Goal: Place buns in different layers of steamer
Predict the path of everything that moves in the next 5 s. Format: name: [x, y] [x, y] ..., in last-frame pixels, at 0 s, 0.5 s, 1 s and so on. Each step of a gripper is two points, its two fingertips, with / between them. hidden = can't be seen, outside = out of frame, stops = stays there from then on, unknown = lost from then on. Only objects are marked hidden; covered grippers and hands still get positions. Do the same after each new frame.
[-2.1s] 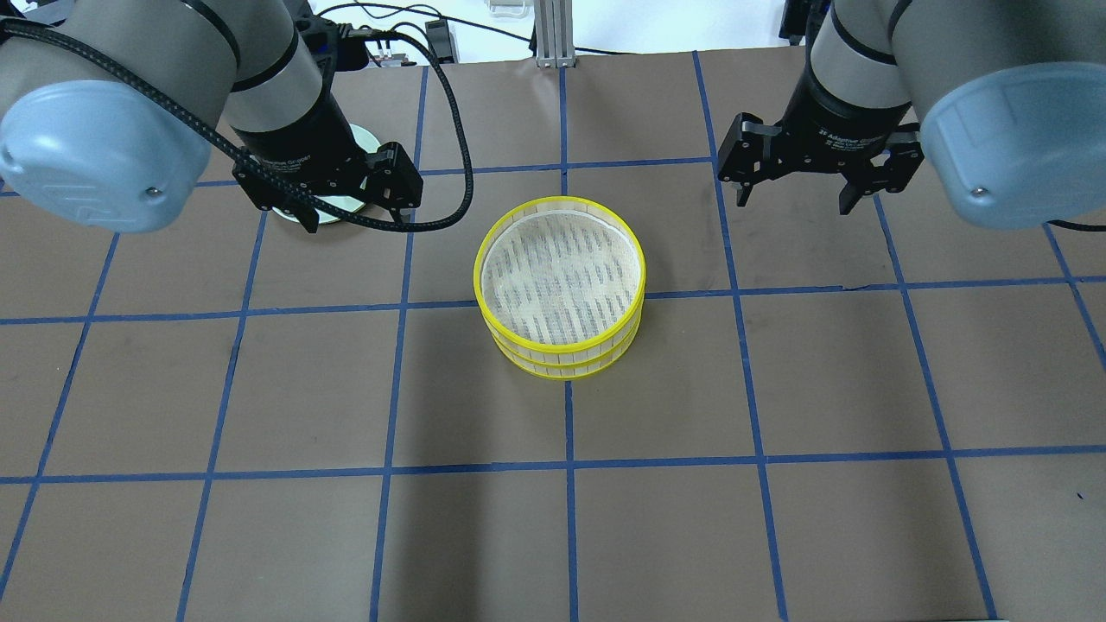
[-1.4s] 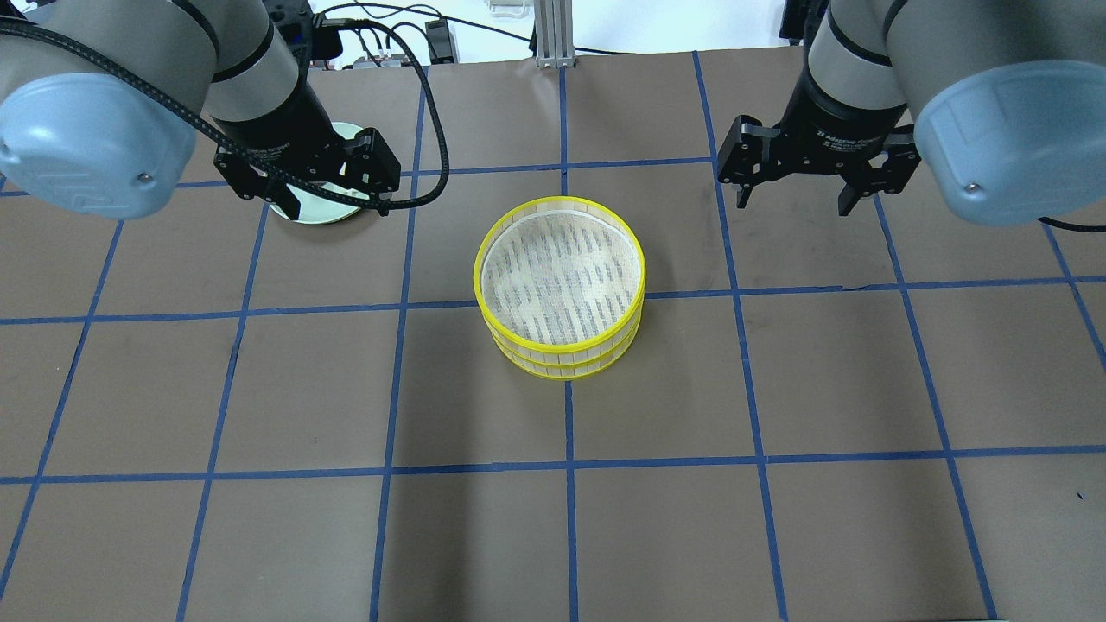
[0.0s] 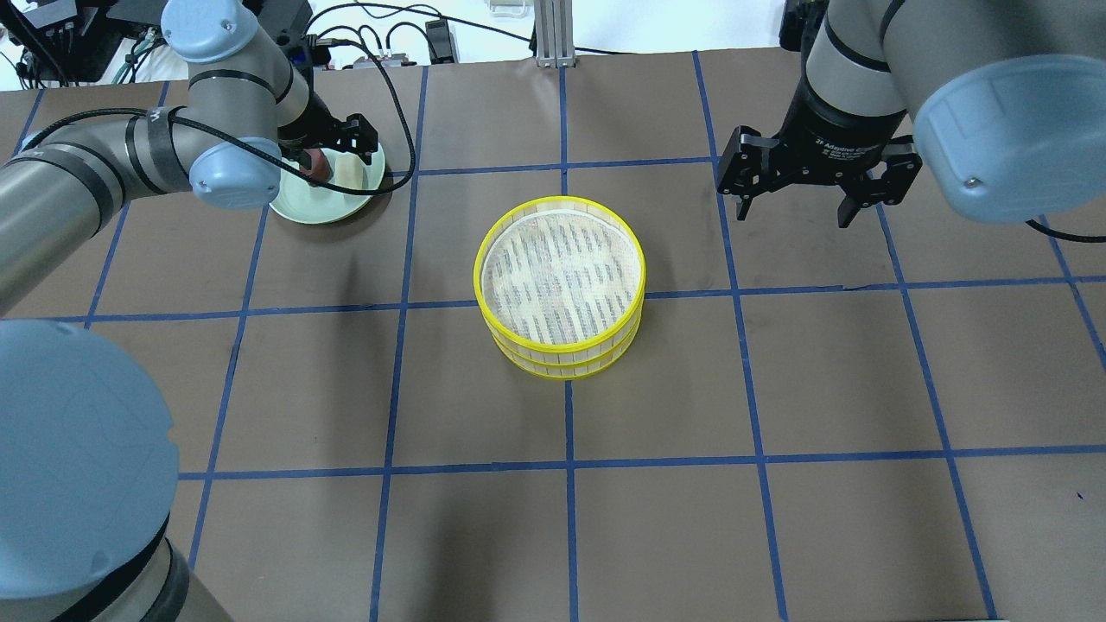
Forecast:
yellow-rimmed steamer layer: [560, 282] [560, 282] [560, 282] [560, 282] [560, 282] [560, 282] [560, 282] [559, 282] [560, 278] [594, 260] [669, 238]
white bun: [349, 173] [349, 173] [349, 173] [349, 173] [349, 173] [349, 173] [348, 172] [342, 166] [347, 156] [377, 165] [427, 193]
robot's left gripper: [314, 164]/[369, 159] [319, 164]/[369, 160] [325, 168]/[371, 165] [329, 171]/[372, 168] [336, 173]/[368, 170] [336, 176]/[365, 173] [353, 176]/[358, 176] [342, 159]/[347, 158] [336, 148]/[340, 148] [382, 157]/[387, 156] [420, 188]/[425, 187]
robot's right gripper: [744, 212]/[836, 219] [744, 214]/[836, 221] [743, 225]/[836, 232] [667, 234]/[749, 248] [589, 261]/[660, 267] [604, 278]/[667, 273] [606, 277]/[659, 273] [619, 277]/[656, 274] [637, 275]/[643, 275] [676, 246]/[682, 245] [789, 217]/[796, 216]

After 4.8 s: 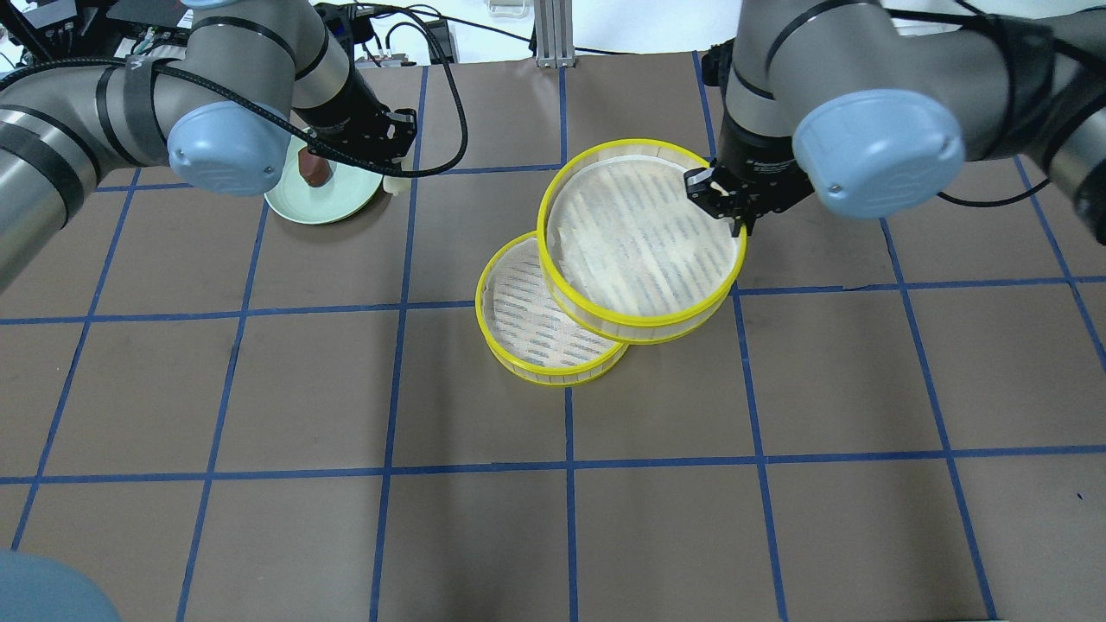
yellow-rimmed steamer layer: [641, 240] [714, 234] [767, 231] [767, 235] [756, 233] [726, 228] [693, 225] [611, 233] [563, 264] [553, 278] [550, 284]
white bun: [392, 178] [481, 218] [547, 257] [546, 284] [540, 293] [536, 309] [534, 316] [534, 316] hidden hidden hidden
robot's left gripper: [396, 174]/[401, 173] [481, 213]/[486, 211] [543, 270]/[548, 268] [548, 287]/[557, 285] [520, 286]/[579, 271] [502, 271]/[565, 256] [424, 205]/[487, 190] [331, 176]/[391, 167] [290, 172]/[346, 163] stops
robot's right gripper: [740, 228]/[747, 227] [852, 210]/[859, 210] [868, 219]/[875, 219] [867, 222]/[874, 221] [866, 221]/[873, 221] [837, 220]/[844, 220] [793, 217]/[799, 216] [701, 227]/[707, 227] [644, 257]/[649, 257] [638, 272]/[643, 272] [634, 277]/[640, 277]

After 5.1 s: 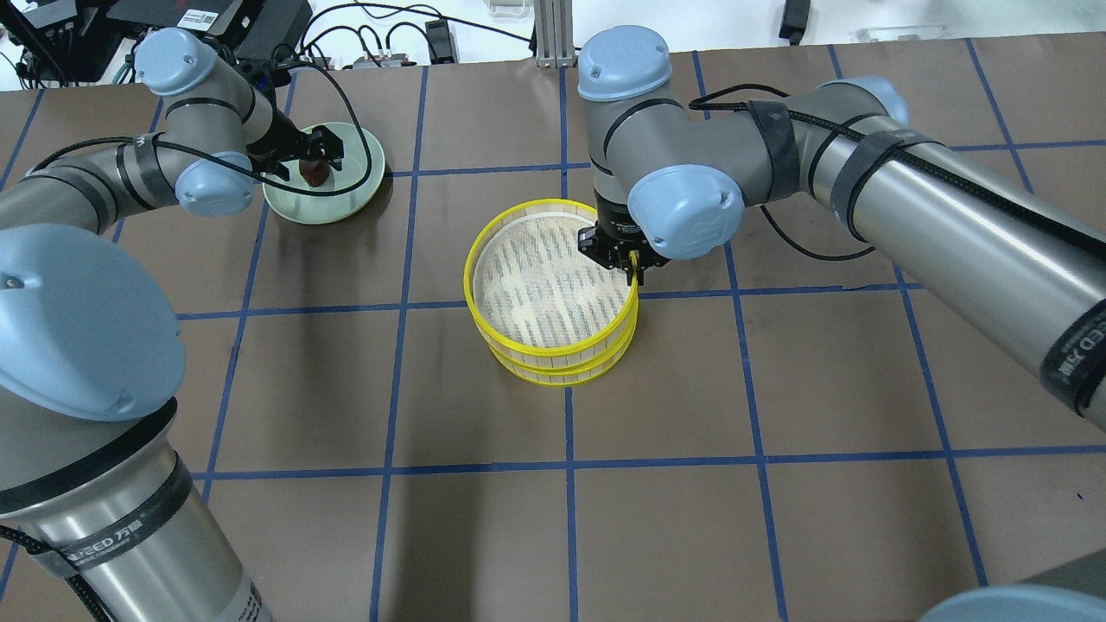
brown bun: [315, 166] [315, 166] [317, 162] [337, 154] [382, 150] [458, 161] [522, 206] [558, 264] [551, 287] stops
robot's left gripper: [292, 176]/[340, 166] [303, 179]/[342, 171] [323, 173]/[336, 170] [334, 162]/[343, 160] [386, 152]/[394, 149] [454, 161]/[462, 158] [544, 209]/[553, 206] [564, 269]/[573, 267] [539, 299]/[582, 288] [512, 288]/[579, 269] [452, 222]/[522, 207]
robot's right gripper: [634, 278]/[640, 277] [635, 280]/[641, 279] [636, 282]/[642, 282] [637, 284]/[645, 283] [612, 276]/[672, 274] [657, 217]/[732, 219] [743, 180]/[828, 190] [764, 182]/[859, 193] [757, 170]/[852, 180] [749, 170]/[844, 178] [749, 170]/[843, 178]

